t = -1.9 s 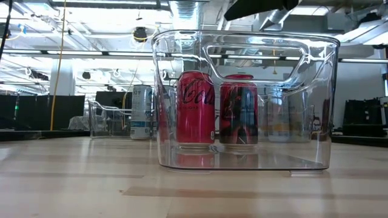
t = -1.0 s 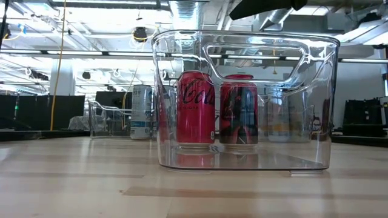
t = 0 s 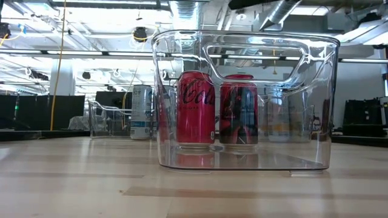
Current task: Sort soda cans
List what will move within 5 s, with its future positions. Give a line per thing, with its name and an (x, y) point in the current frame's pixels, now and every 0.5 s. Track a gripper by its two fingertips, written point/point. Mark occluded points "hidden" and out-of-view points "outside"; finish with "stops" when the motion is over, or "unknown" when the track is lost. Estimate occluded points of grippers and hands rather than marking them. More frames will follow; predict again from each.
clear plastic bin: (245, 101) (245, 101) (245, 101) (245, 101) (245, 101) (250, 101) (256, 101) stops
red and black Coca-Cola can: hidden (18, 39) (106, 11) (152, 5) (179, 28) (208, 68) (238, 110) (258, 127) (267, 127) stops
robot's left gripper: outside (40, 34)/outside (116, 1)/outside outside (176, 25)/(167, 4) (189, 41)/(177, 22) (197, 47)/(185, 28) (188, 42)/(177, 26) (174, 27)/(159, 9) (125, 52)/(112, 40) (115, 62)/(103, 47)
robot's right gripper: outside/(232, 4) outside outside/(290, 21) (283, 16)/(302, 37) (310, 13)/(326, 35) (321, 20)/(336, 37) (335, 32)/(346, 46) (323, 29)/(335, 43) (265, 24)/(266, 48) (267, 46)/(256, 68) (284, 98)/(260, 115)

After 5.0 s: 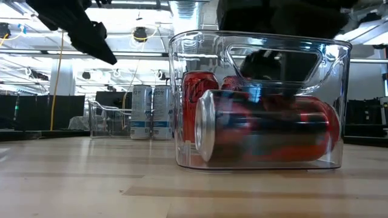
clear plastic bin: (259, 101) (256, 101) (234, 101) (234, 101) (236, 101) (246, 101) stops
red Coca-Cola can: (201, 110) (200, 110) (191, 111) (191, 111) (192, 111) (195, 110) stops
red and black Coca-Cola can: (240, 112) (239, 112) (231, 112) (231, 112) (231, 112) (233, 112) hidden hidden hidden hidden hidden
red and black Coca-Cola can: (267, 127) (263, 127) (239, 127) (233, 116) (236, 80) (243, 105) (234, 106) (234, 106) (233, 106) (232, 106) (222, 105)
robot's left gripper: (115, 62)/(103, 47) (119, 58)/(107, 42) (117, 57)/(105, 41) (118, 57)/(106, 41) (117, 57)/(106, 40) (119, 57)/(108, 40) (118, 57)/(108, 41) (112, 51)/(98, 38) (102, 50)/(89, 38) (100, 50)/(86, 36) (94, 51)/(80, 40)
robot's right gripper: (284, 98)/(260, 115) (285, 122)/(261, 136) (264, 141)/(246, 151) (245, 99)/(231, 109) (242, 42)/(232, 51) (245, 48)/(239, 53) (259, 43)/(255, 47) (261, 65)/(261, 66) (238, 64)/(238, 67) (261, 73)/(260, 75) (246, 99)/(246, 98)

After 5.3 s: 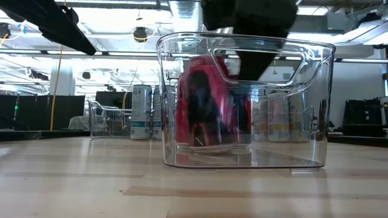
robot's left gripper: (94, 52)/(81, 40) (93, 52)/(80, 40) (92, 53)/(77, 43) (95, 53)/(80, 46) (107, 54)/(97, 51) (107, 56)/(100, 52) (95, 87)/(89, 88) (97, 89)/(91, 90) stops
robot's right gripper: (238, 96)/(239, 96) (228, 93)/(231, 94) (270, 57)/(272, 61) outside outside outside outside outside outside outside outside

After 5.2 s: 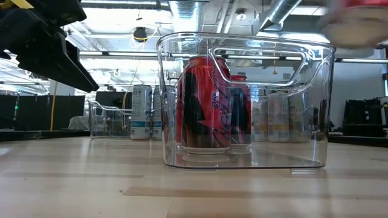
red Coca-Cola can: (361, 7) (275, 31) (257, 82) (249, 107) stops
robot's left gripper: (97, 87)/(92, 89) (97, 88)/(90, 90) (99, 85)/(92, 86) (99, 86)/(92, 86) (107, 75)/(100, 76) (109, 78)/(103, 81) (118, 64)/(113, 62) (100, 16)/(98, 14) (91, 19)/(90, 19) outside outside
robot's right gripper: outside (285, 3)/(280, 25) (269, 67)/(261, 75) (251, 66)/(250, 75) (242, 4)/(244, 31) (280, 0)/(269, 23) (248, 16)/(252, 19) outside outside outside (311, 7)/(311, 7)

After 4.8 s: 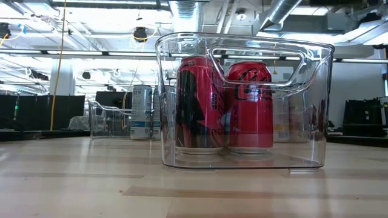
robot's left gripper: outside outside (153, 26)/(153, 26) (153, 18)/(153, 18) (160, 25)/(160, 25) (162, 44)/(162, 44) (149, 40)/(149, 40) (132, 39)/(132, 39) (129, 32)/(129, 32) (104, 27)/(104, 27) (104, 43)/(104, 43)
robot's right gripper: outside (309, 22)/(309, 22) (316, 16)/(316, 16) outside outside outside (292, 13)/(292, 13) (286, 26)/(286, 27) (274, 35)/(274, 35) (283, 10)/(283, 11) (296, 12)/(295, 13)

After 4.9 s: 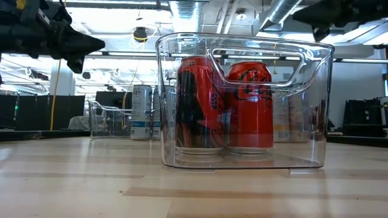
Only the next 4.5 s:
robot's left gripper: (104, 43)/(104, 43) (105, 60)/(105, 60) (105, 64)/(105, 64) (105, 67)/(105, 67) (106, 65)/(106, 65) (103, 58)/(103, 58) (90, 50)/(90, 50) (91, 57)/(91, 57) stops
robot's right gripper: (293, 16)/(293, 16) (291, 27)/(291, 28) (297, 37)/(297, 37) (310, 29)/(310, 29) (312, 29)/(312, 30) (317, 38)/(317, 39) (322, 40)/(321, 40) (321, 46)/(320, 46) stops

